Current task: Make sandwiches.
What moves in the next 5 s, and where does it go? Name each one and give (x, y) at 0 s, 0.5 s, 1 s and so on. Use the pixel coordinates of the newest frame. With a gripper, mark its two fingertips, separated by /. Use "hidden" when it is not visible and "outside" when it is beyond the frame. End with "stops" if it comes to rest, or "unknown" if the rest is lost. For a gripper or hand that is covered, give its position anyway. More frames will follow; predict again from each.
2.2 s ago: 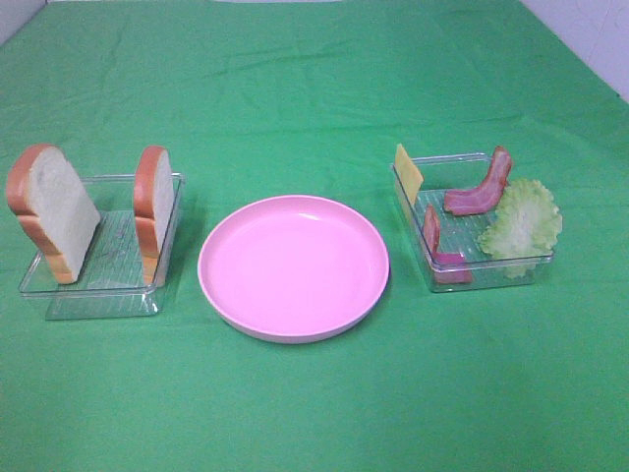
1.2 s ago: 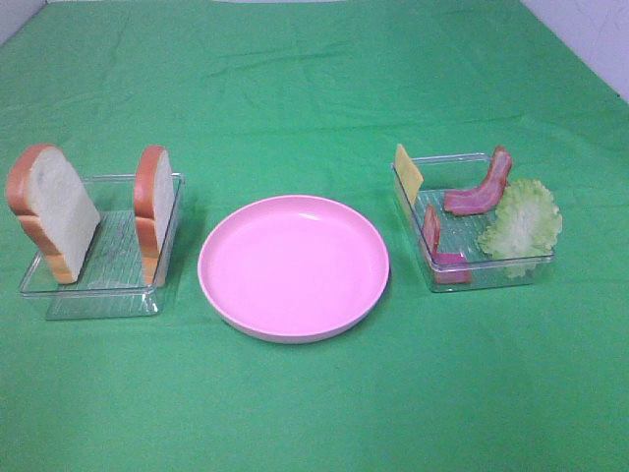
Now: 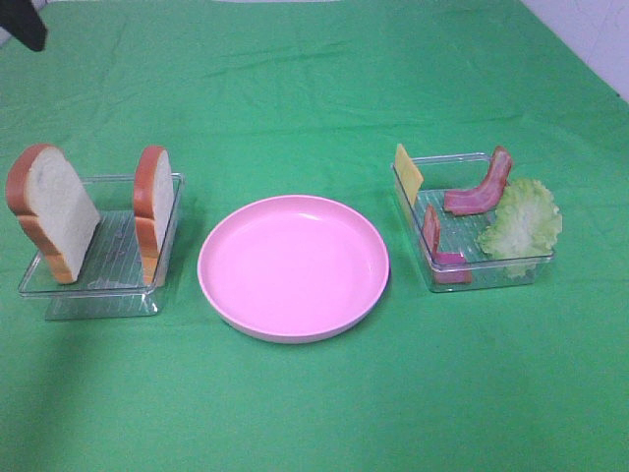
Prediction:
white bread slice: (153, 212) (153, 212) (153, 212) (152, 213) (145, 216) (122, 179) (179, 135) (276, 139) (295, 206) (307, 253) (301, 260)
left gripper: (0, 44)/(40, 51) (65, 131)/(168, 138) (104, 178)/(198, 185) (123, 193)/(179, 195) (118, 197)/(153, 200) (95, 154)/(126, 160) (142, 111)/(175, 115) (231, 120)/(265, 119) (250, 184)/(287, 184) (230, 210)/(270, 211) (131, 158)/(177, 161)

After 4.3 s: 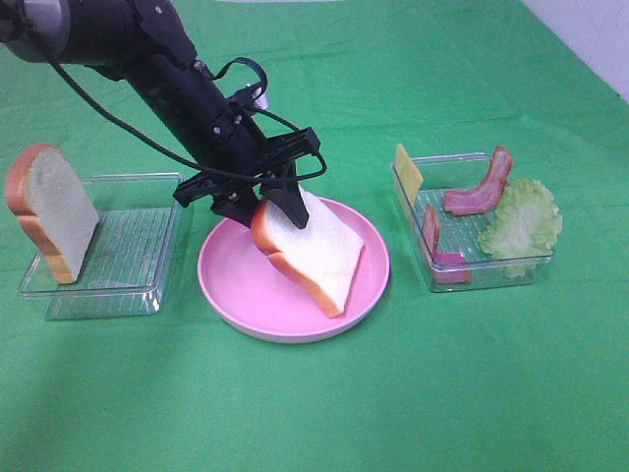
white bread slice: (309, 251) (303, 257) (297, 264) (293, 268) stops
left gripper: (262, 227)/(302, 227) (164, 175)/(208, 178) (66, 123)/(115, 128) (0, 88)/(52, 95) outside outside outside outside outside outside outside

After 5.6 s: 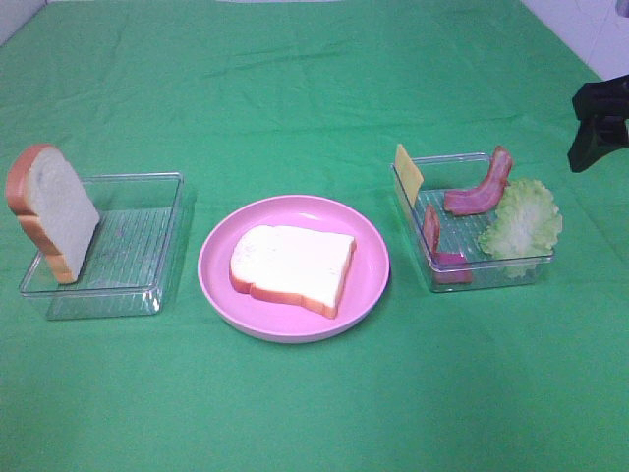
green lettuce leaf: (522, 226) (522, 226) (522, 226) (520, 226) (515, 227) (509, 203) (469, 155) (381, 152) (291, 200) (267, 257) (288, 269)
right gripper: (574, 171)/(627, 175) (524, 179)/(602, 182) (507, 203)/(572, 206) (507, 210)/(550, 213) (518, 218)/(524, 221) (513, 193)/(519, 196) (469, 145)/(475, 148) (381, 140)/(388, 144) (289, 187)/(296, 191) (263, 244)/(270, 246) (284, 253)/(293, 253)

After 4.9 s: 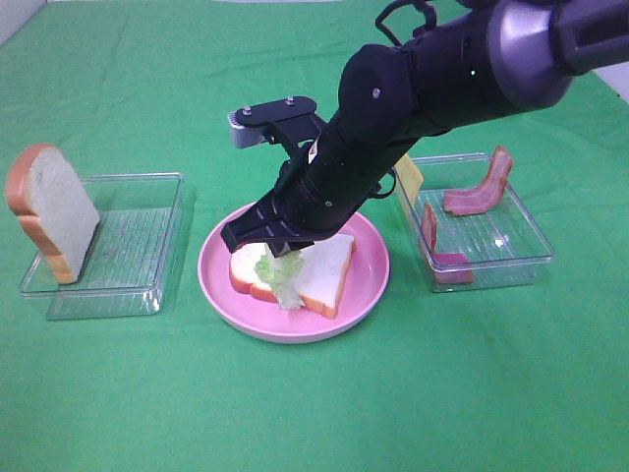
green lettuce leaf: (281, 269) (304, 267) (309, 252) (310, 254) stops
long bacon strip: (483, 188) (483, 188) (483, 188) (483, 188) (483, 188) (483, 188) (483, 188) (483, 188) (483, 188) (484, 189) (480, 157)
right gripper: (275, 256)/(283, 256) (306, 248)/(317, 247) (318, 245)/(331, 243) (342, 172)/(388, 146) (365, 99)/(445, 49) (463, 97)/(553, 67) (485, 131)/(572, 118) (464, 167)/(543, 155) (474, 175)/(533, 164) (496, 171)/(511, 167) (493, 135)/(500, 133)

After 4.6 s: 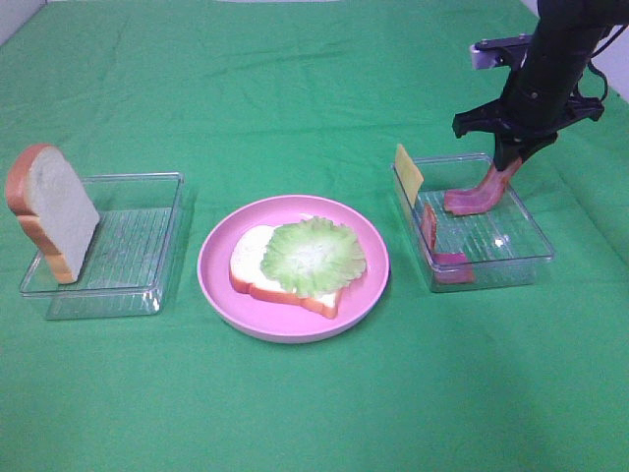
long bacon strip: (485, 189) (479, 149) (473, 110) (436, 91) (287, 158) (245, 251) (260, 256) (274, 258) (283, 257) stops
right gripper: (500, 170)/(507, 168) (491, 127)/(498, 124) (482, 83)/(489, 80) (441, 60)/(448, 57) (288, 123)/(295, 121) (243, 220)/(249, 218) (270, 221)/(276, 219) (280, 222)/(297, 210) (283, 212)/(322, 180) (317, 176)/(379, 123) (346, 157)/(426, 95)

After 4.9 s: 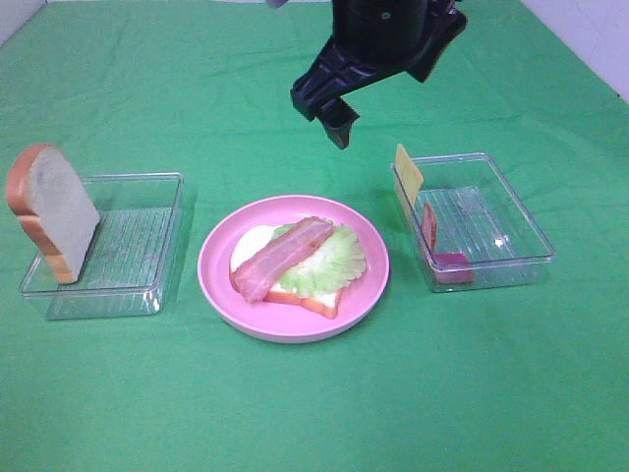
reddish bacon strip: (442, 250) (442, 250) (442, 250) (442, 250) (442, 250) (444, 245) (449, 231) (454, 217) (466, 185) (440, 172) (375, 191)
right gripper: (342, 148)/(421, 82) (359, 180)/(440, 131) (376, 212)/(459, 180) (387, 236)/(470, 215) (395, 244)/(460, 228) (418, 232)/(449, 224) (437, 211)/(458, 205) (455, 190)/(467, 187) (476, 153)/(482, 151) (450, 137)/(457, 135) (374, 157)/(381, 155)

